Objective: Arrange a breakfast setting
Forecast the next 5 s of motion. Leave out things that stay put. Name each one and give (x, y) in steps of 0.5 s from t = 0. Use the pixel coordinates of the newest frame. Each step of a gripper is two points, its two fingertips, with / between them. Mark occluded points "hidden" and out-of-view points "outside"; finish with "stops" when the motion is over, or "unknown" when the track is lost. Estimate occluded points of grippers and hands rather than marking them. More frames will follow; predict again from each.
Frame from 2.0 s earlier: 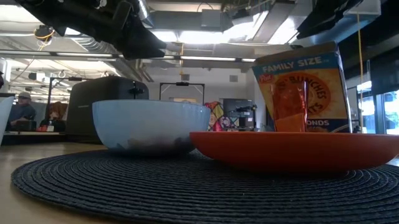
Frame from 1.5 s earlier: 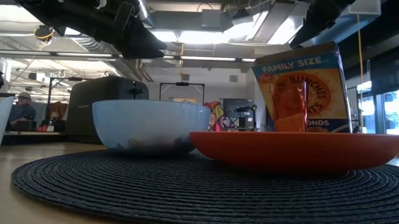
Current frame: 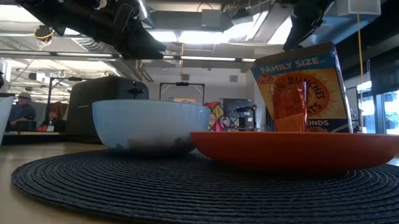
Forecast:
robot's right gripper: (283, 51)/(285, 52) (295, 59)/(296, 58) (306, 43)/(306, 43) (305, 55)/(305, 55) (304, 56)/(304, 56) (300, 54)/(300, 54) (298, 49)/(298, 49) (293, 29)/(293, 29) (295, 30)/(296, 31) (287, 36)/(288, 37) (279, 35)/(282, 36)

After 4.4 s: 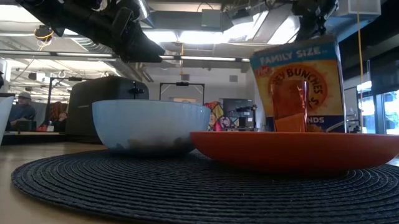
Honey Bunches of Oats cereal box: (302, 93) (303, 95) (304, 96) (304, 96) (306, 95) (307, 96) (306, 97) (305, 97) (305, 97) (306, 89) (319, 80)
robot's left gripper: (162, 60)/(165, 54) (162, 61)/(165, 55) (161, 62)/(164, 56) (161, 63)/(164, 57) (160, 64)/(163, 59) (160, 64)/(163, 59) (160, 64)/(163, 59) (159, 68)/(161, 62) stops
robot's right gripper: (292, 45)/(293, 45) (277, 29)/(280, 30) (280, 41)/(282, 42) (283, 49)/(284, 49) (290, 58)/(291, 58) (293, 38)/(293, 38) (289, 30)/(290, 31) (291, 44)/(294, 44) (301, 57)/(303, 55) (305, 59)/(305, 59) (314, 53)/(314, 53)

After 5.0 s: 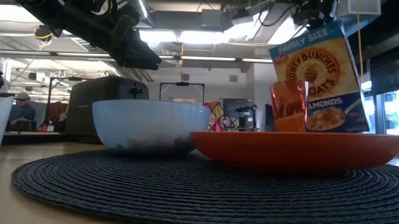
Honey Bunches of Oats cereal box: (319, 80) (317, 85) (314, 90) stops
robot's right gripper: (314, 53)/(314, 53) (310, 59)/(310, 59) (314, 66)/(314, 66) (311, 67)/(314, 67) (305, 56)/(311, 57) (305, 53)/(312, 53) (305, 53)/(313, 53) (306, 58)/(314, 56) (306, 58)/(314, 56) (301, 53)/(309, 52) (301, 51)/(309, 50)

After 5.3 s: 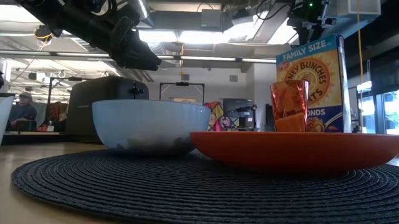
robot's left gripper: (158, 68)/(161, 64) (158, 68)/(161, 64) (158, 68)/(161, 64) (158, 68)/(161, 64) (158, 68)/(161, 64) (157, 70)/(160, 65) (157, 70)/(160, 66) (157, 70)/(160, 66) (158, 75)/(160, 72) (173, 68)/(174, 62) (178, 54)/(176, 44)
robot's right gripper: (301, 51)/(309, 50) (301, 51)/(309, 50) (297, 48)/(305, 47) (281, 24)/(286, 27) outside/(262, 3) outside/(245, 5) (248, 27)/(245, 32) (245, 63)/(244, 65) (242, 48)/(242, 55) (242, 48)/(242, 53) (243, 45)/(240, 51)

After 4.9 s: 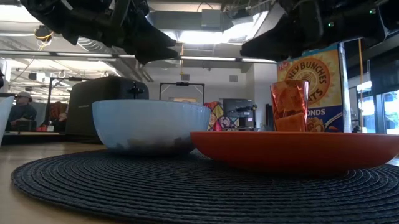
robot's left gripper: (178, 54)/(176, 44) (172, 52)/(175, 46) (137, 29)/(138, 28) (113, 63)/(108, 67) (108, 82)/(101, 85) (105, 83)/(99, 86) (108, 83)/(103, 85) (104, 83)/(98, 85) (105, 81)/(99, 84) (102, 84)/(101, 84) (101, 70)/(100, 70)
robot's right gripper: (242, 48)/(241, 53) (239, 46)/(242, 51) (240, 49)/(242, 54) (241, 54)/(243, 59) (243, 60)/(244, 64) (243, 60)/(245, 64) (243, 61)/(245, 64) (243, 61)/(245, 65) (243, 61)/(245, 65) (243, 61)/(245, 65) (240, 55)/(243, 60)

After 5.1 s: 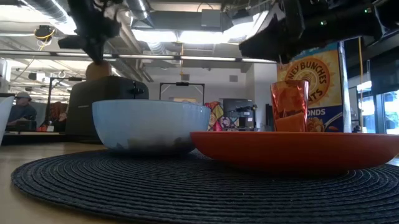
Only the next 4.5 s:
slice of bread: (99, 76) (103, 49) (120, 16) (162, 9) (222, 19) (251, 73) (263, 111) hidden hidden hidden
robot's left gripper: (101, 65)/(100, 65) (98, 35)/(98, 36) (112, 2)/(112, 2) outside (213, 4)/(212, 2) (238, 59)/(238, 57) (239, 101)/(239, 99) (237, 102)/(239, 90) (246, 50)/(242, 41) (266, 48)/(265, 41)
robot's right gripper: (239, 48)/(242, 54) (210, 22)/(213, 35) (182, 12)/(189, 24) (222, 18)/(232, 22) (250, 11)/(259, 16) (253, 18)/(263, 23) (253, 18)/(262, 23) (257, 17)/(262, 26) (333, 38)/(334, 57) outside

